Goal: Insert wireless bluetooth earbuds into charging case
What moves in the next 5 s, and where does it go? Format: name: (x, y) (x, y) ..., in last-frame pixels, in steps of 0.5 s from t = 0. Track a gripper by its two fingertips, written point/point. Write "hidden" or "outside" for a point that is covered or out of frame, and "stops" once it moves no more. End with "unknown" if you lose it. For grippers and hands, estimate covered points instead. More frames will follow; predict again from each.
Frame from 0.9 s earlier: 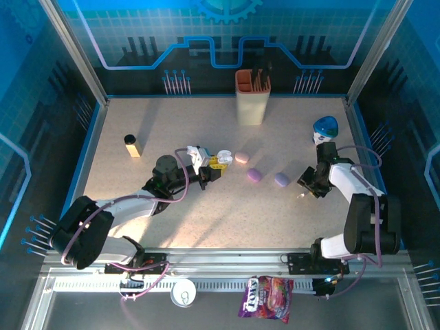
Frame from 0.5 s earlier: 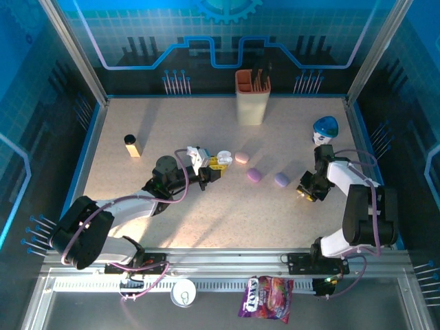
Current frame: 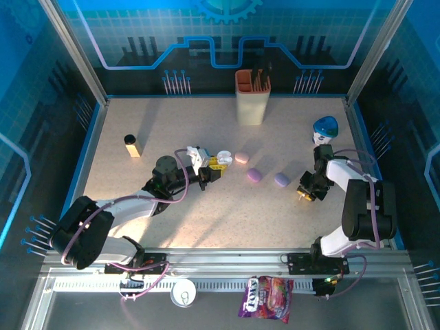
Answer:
white earbud charging case: (224, 158) (224, 158) (225, 157) (227, 156) (228, 154) (229, 152) (228, 150) (228, 148) (228, 148) (227, 149) (225, 151)
white wireless earbud: (300, 197) (301, 197) (295, 183) (290, 169) (267, 152) (243, 145) (234, 145) (230, 146) (230, 148) (229, 150) (227, 152)
robot's left gripper: (225, 162)/(226, 165) (225, 162)/(226, 165) (224, 161)/(226, 164) (227, 159)/(228, 162) (228, 157)/(230, 160) (230, 155)/(231, 158) (230, 153)/(232, 156) (230, 152)/(231, 154) (230, 152)/(231, 154) (230, 151)/(231, 154) (224, 154)/(226, 157)
robot's right gripper: (303, 194)/(307, 197) (303, 193)/(307, 195) (305, 190)/(307, 192) (297, 163)/(299, 165) (271, 144)/(273, 144) (245, 138)/(247, 138) (237, 138)/(238, 138) (235, 141)/(236, 140) (234, 144)/(236, 143) (234, 144)/(243, 142) (234, 141)/(247, 138)

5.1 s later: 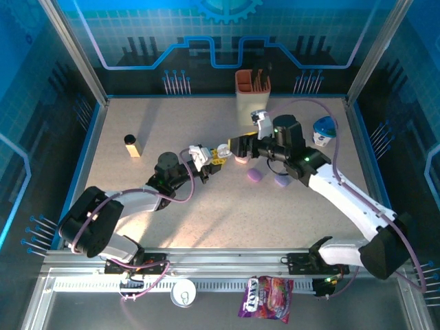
white earbud charging case: (224, 151) (223, 154) (219, 151) (223, 166) (222, 167) (227, 165) (236, 166) (243, 174) (249, 182) (253, 187) (253, 187)
robot's left gripper: (224, 154)/(225, 157) (222, 157)/(224, 160) (218, 152)/(220, 155) (224, 166)/(224, 169) (223, 168)/(223, 171) (224, 164)/(224, 177) (214, 157)/(221, 181) (213, 170)/(218, 195) (214, 173)/(219, 197) (179, 153)/(199, 167) (148, 160)/(172, 163)
robot's right gripper: (231, 139)/(245, 136) (223, 145)/(240, 141) (230, 148)/(247, 141) (230, 169)/(236, 155) (228, 170)/(228, 168) (228, 169)/(229, 168) (248, 166)/(249, 165) (249, 189)/(249, 189) (249, 184)/(259, 185) (272, 153)/(295, 149) (289, 157)/(312, 156)

